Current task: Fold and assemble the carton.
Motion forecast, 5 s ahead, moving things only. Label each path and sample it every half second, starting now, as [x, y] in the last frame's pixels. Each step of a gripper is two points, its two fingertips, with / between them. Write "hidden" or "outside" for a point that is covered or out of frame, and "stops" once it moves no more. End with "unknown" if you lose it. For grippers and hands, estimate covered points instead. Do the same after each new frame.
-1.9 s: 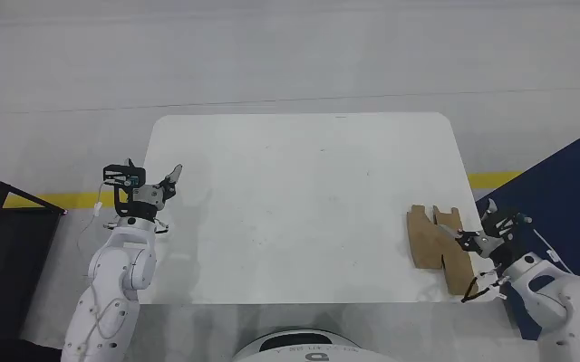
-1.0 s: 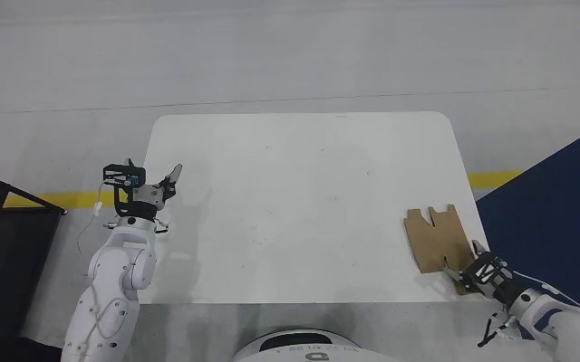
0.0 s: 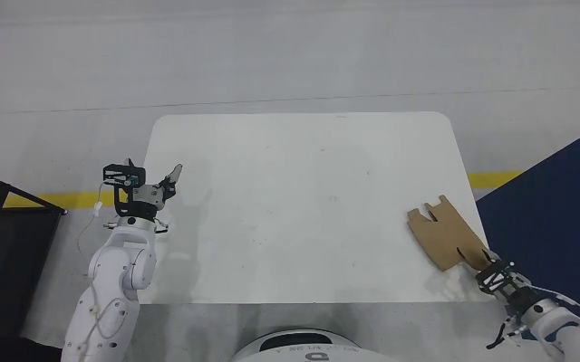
brown cardboard carton: [447, 235] [449, 234] [456, 220] [460, 206] [437, 178] [379, 161] [318, 198] [299, 206] [316, 162] [321, 146] [325, 131]
robot's right gripper: [464, 265]/[488, 247] [467, 260]/[488, 246] [484, 238]/[484, 238] [491, 222]/[492, 222] [482, 194]/[483, 194] [415, 174]/[415, 174] [358, 187]/[358, 187] [336, 191]/[336, 191] [346, 167]/[346, 167] [359, 164]/[359, 163] [366, 159]/[366, 158]

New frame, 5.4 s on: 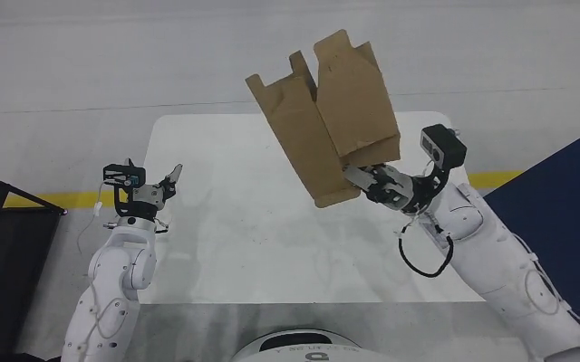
brown cardboard carton: [329, 119] [329, 116] [329, 112] [316, 138] [314, 149] [315, 154] [316, 159] [304, 172] [297, 183] [289, 190] [288, 192]
robot's left gripper: [128, 161]/[188, 170] [128, 161]/[188, 170] [128, 161]/[188, 170] [128, 161]/[188, 170] [128, 161]/[188, 170] [148, 163]/[201, 172] [223, 166]/[240, 192] [250, 155]/[267, 171] [268, 171]/[284, 190] [290, 183]/[295, 190] [287, 185]/[288, 185]
robot's right gripper: [341, 166]/[340, 166] [332, 173]/[332, 173] [346, 156]/[347, 155] [354, 139]/[355, 139] [353, 148]/[353, 148] [356, 147]/[356, 146] [355, 155]/[356, 154] [343, 165]/[344, 164] [335, 172]/[336, 171] [328, 179]/[329, 178] [321, 195]/[339, 168]

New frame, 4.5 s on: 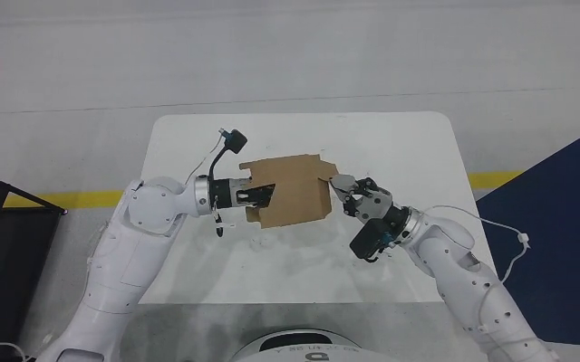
brown cardboard carton: [289, 190] [288, 192] [278, 175] [279, 178] [282, 176] [275, 174] [275, 174] [275, 173] stops
robot's left gripper: [290, 183]/[295, 190] [287, 185]/[288, 185] [277, 171]/[276, 168] [279, 174]/[279, 172] [281, 180]/[282, 179] [274, 169]/[275, 169] [274, 168]/[276, 171] [272, 164]/[274, 167] stops
robot's right gripper: [328, 179]/[329, 178] [321, 195]/[339, 168] [331, 211]/[344, 182] [310, 212]/[320, 181] [307, 209]/[317, 173] [313, 205]/[319, 171] [310, 206]/[315, 170] [301, 199]/[301, 182] [300, 194]/[300, 176] [311, 180]/[312, 152] [299, 203]/[300, 160]

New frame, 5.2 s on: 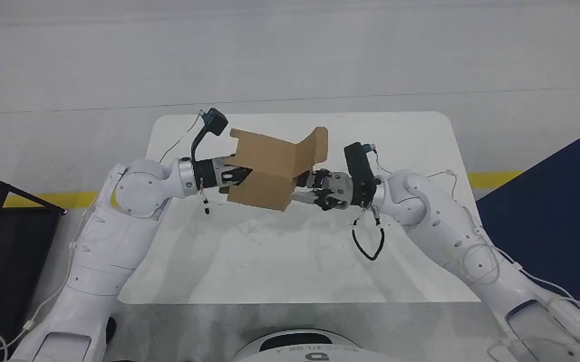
brown cardboard carton: [273, 169] [273, 163] [275, 158] [278, 154] [278, 152] [279, 151] [283, 149] [286, 151] [284, 163] [288, 161] [296, 153]
robot's left gripper: [272, 160]/[275, 164] [269, 155]/[272, 159] [269, 152]/[272, 154] [274, 142]/[276, 145] [274, 139]/[277, 143] [273, 140]/[276, 144] [260, 138]/[277, 157] [253, 138]/[274, 161] [256, 143]/[279, 165] [258, 146]/[280, 168] [238, 136]/[259, 156]
robot's right gripper: [291, 198]/[290, 171] [296, 191]/[295, 171] [302, 192]/[302, 172] [298, 187]/[297, 171] [294, 184]/[293, 173] [295, 171]/[295, 170] [297, 160]/[297, 160] [300, 161]/[300, 160] [291, 180]/[288, 167] [290, 176]/[290, 175] [304, 162]/[304, 161]

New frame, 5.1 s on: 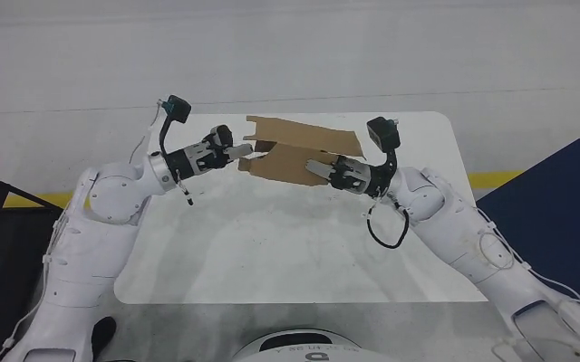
brown cardboard carton: [297, 151] [304, 142] [303, 158] [309, 156] [310, 157] [309, 158] [307, 161] [303, 166] [300, 164] [299, 161] [300, 158]
robot's left gripper: [230, 134]/[251, 153] [189, 133]/[199, 140] [214, 140]/[191, 125] [245, 124]/[248, 116] [258, 131]/[278, 137] [262, 136]/[284, 145] [251, 147]/[266, 162] [249, 137]/[266, 142] [247, 135]/[262, 136] [232, 120]/[254, 136] [248, 134]/[276, 158]
robot's right gripper: [304, 162]/[304, 161] [321, 151]/[320, 151] [314, 167]/[314, 167] [319, 173]/[319, 172] [313, 171]/[313, 170] [307, 172]/[307, 171] [308, 174]/[308, 174] [298, 184]/[298, 184] [300, 179]/[300, 178] [301, 175]/[301, 175] [302, 173]/[302, 172]

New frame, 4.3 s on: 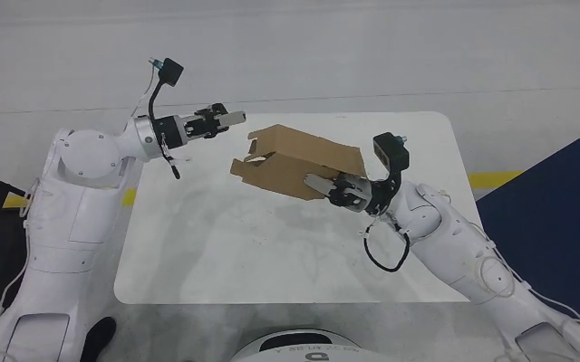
brown cardboard carton: [298, 162] [299, 159] [301, 157] [301, 155] [297, 159] [297, 164] [297, 167] [302, 166] [303, 171] [313, 164] [309, 171]
robot's left gripper: [227, 116]/[244, 119] [247, 135]/[274, 159] [244, 129]/[270, 151] [219, 116]/[239, 128] [224, 119]/[250, 129] [244, 140]/[268, 160] [242, 141]/[264, 164] [240, 143]/[261, 166] [250, 147]/[273, 172] [241, 138]/[255, 168] [249, 137]/[274, 171]
robot's right gripper: [303, 175]/[303, 175] [302, 174]/[302, 173] [301, 172]/[301, 171] [306, 165]/[306, 164] [302, 169]/[302, 169] [297, 174]/[297, 174] [305, 174]/[305, 174] [311, 173]/[311, 172] [305, 179]/[305, 179] [324, 168]/[324, 168] [317, 179]/[317, 179]

